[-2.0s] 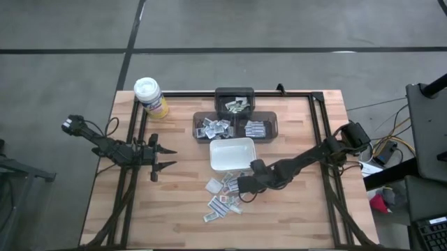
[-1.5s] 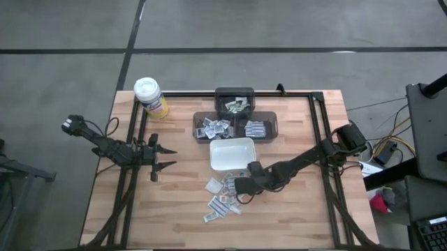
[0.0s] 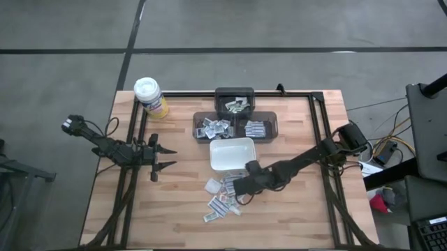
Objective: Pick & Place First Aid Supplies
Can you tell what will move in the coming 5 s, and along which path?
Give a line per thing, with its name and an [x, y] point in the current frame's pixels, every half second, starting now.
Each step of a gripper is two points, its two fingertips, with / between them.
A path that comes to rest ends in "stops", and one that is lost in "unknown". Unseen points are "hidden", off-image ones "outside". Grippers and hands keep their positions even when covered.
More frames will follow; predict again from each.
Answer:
blue striped bandage packet: [233, 185] [232, 185] [231, 185] [224, 174] [237, 135] [256, 118] [255, 120] [255, 122] [254, 123] stops
robot's right gripper: [242, 184]/[242, 184] [242, 187]/[242, 187] [245, 195]/[245, 195] [232, 171]/[232, 171] [243, 136]/[243, 136] [270, 118]/[270, 118] [279, 115]/[279, 115] [272, 115]/[272, 115] [266, 122]/[266, 122] [262, 127]/[262, 127] [261, 127]/[261, 127]

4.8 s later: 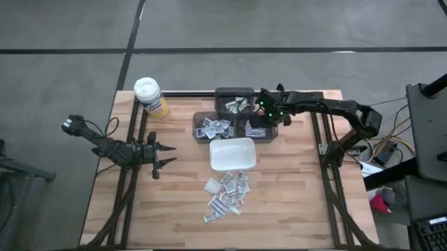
robot's left gripper: [176, 150]/[177, 158] [176, 150]/[177, 158] [176, 150]/[177, 158] [176, 150]/[177, 158] [176, 150]/[177, 158] [176, 150]/[177, 158] [176, 150]/[177, 158] [177, 149]/[178, 158] [187, 154]/[188, 163] [205, 164]/[206, 173] [220, 174]/[221, 184]
robot's right gripper: [261, 128]/[261, 128] [261, 126]/[261, 126] [260, 127]/[260, 127] [260, 127]/[260, 127] [258, 126]/[259, 126] [252, 121]/[255, 121] [254, 119]/[255, 118] [267, 124]/[267, 124] [272, 132]/[272, 132] [280, 135]/[280, 135] [285, 139]/[285, 139]

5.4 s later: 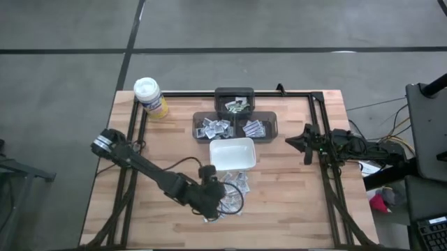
blue striped bandage packet: [219, 206] [219, 206] [219, 206] [219, 206] [219, 206] [219, 206] [218, 206] [217, 204] [218, 199] [229, 189] [243, 167]
robot's left gripper: [224, 184]/[225, 193] [219, 202]/[221, 211] [212, 200]/[215, 208] [208, 196]/[213, 203] [211, 198]/[216, 204] [212, 198]/[217, 204] [211, 200]/[214, 203] [212, 200]/[212, 200] [211, 201]/[211, 201] [224, 182]/[224, 182] [237, 157]/[237, 157]

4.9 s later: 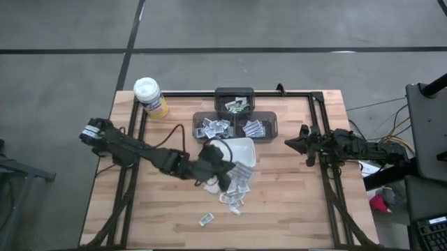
blue striped bandage packet: [242, 172] [250, 145] [251, 140] [249, 139] [247, 140] [247, 139] [246, 139] [246, 139] [246, 138] [250, 133] [258, 121]
robot's left gripper: [235, 163]/[235, 163] [241, 138]/[241, 138] [242, 131]/[242, 131] [239, 133]/[239, 133] [239, 133]/[239, 133] [238, 133]/[238, 133] [238, 133]/[238, 133] [237, 134]/[237, 134] [237, 133]/[238, 135] [226, 120]/[232, 128] [205, 116]/[212, 124]
robot's right gripper: [284, 143]/[284, 143] [282, 143]/[281, 142] [271, 141]/[270, 135] [260, 145]/[260, 135] [253, 145]/[254, 135] [248, 144]/[249, 134] [246, 143]/[246, 138] [246, 140]/[246, 139] [248, 140]/[248, 140] [256, 136]/[256, 136] [264, 119]/[264, 119]

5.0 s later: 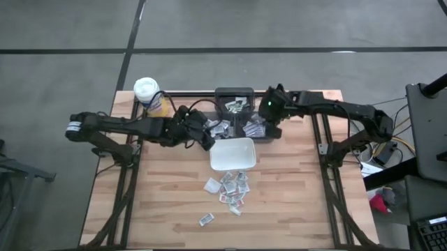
robot's left gripper: [205, 116]/[212, 124] [203, 123]/[210, 130] [199, 132]/[204, 139] [193, 134]/[198, 141] [193, 134]/[197, 142] [193, 134]/[197, 141] [192, 133]/[197, 140] [193, 134]/[197, 141] stops
robot's right gripper: [264, 119]/[264, 119] [265, 117]/[265, 117] [259, 127]/[259, 127] [257, 131]/[257, 131] [256, 132]/[256, 132] [259, 128]/[259, 128] [259, 129]/[259, 127] [264, 125]/[265, 121] [266, 127]/[266, 124] [268, 145]/[268, 143] [265, 171]/[265, 170]

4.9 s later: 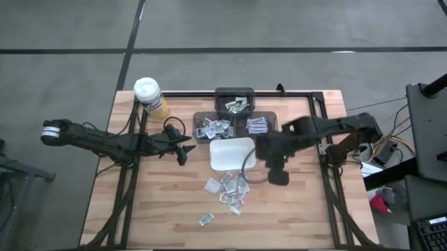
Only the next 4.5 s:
robot's left gripper: [192, 137]/[196, 144] [192, 137]/[196, 144] [191, 137]/[195, 145] [191, 145]/[193, 154] stops
robot's right gripper: [267, 166]/[267, 165] [255, 194]/[255, 192] [245, 208]/[245, 207] [239, 213]/[239, 212] [238, 215]/[240, 211] [239, 218]/[242, 214] [237, 216]/[240, 212] [237, 214]/[241, 211] [239, 213]/[242, 211] [247, 213]/[249, 212]

